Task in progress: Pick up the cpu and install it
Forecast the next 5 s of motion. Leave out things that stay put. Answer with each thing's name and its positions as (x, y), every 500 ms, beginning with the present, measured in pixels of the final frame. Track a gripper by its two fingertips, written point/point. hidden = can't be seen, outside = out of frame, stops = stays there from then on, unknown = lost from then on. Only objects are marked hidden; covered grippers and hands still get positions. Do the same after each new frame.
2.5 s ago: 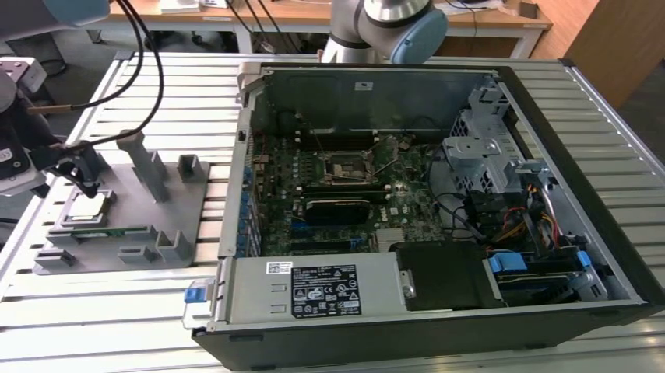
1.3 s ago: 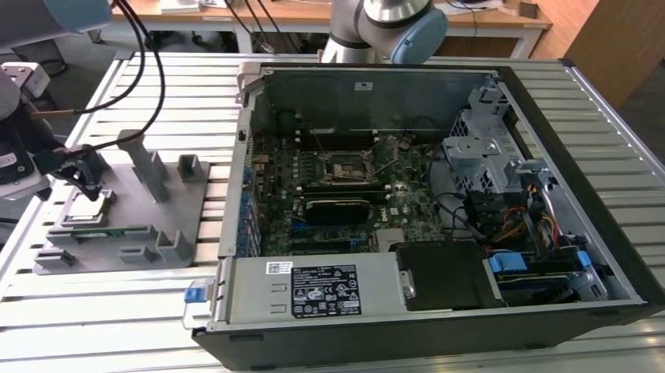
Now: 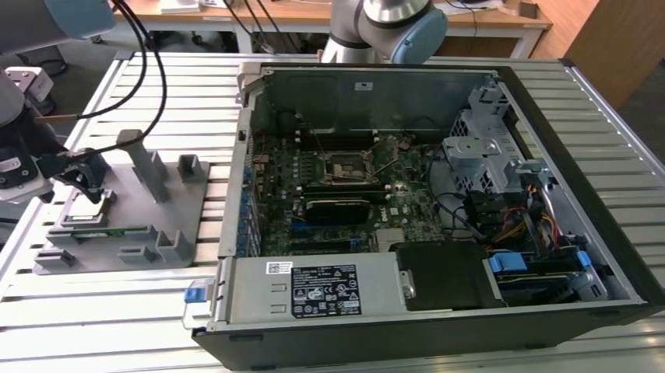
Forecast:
gripper: (96, 206)/(54, 207) (97, 207)/(55, 208) (100, 208)/(58, 209) (101, 209)/(59, 210) (101, 211)/(60, 211) (102, 212)/(61, 212) (103, 212)/(62, 213) stops

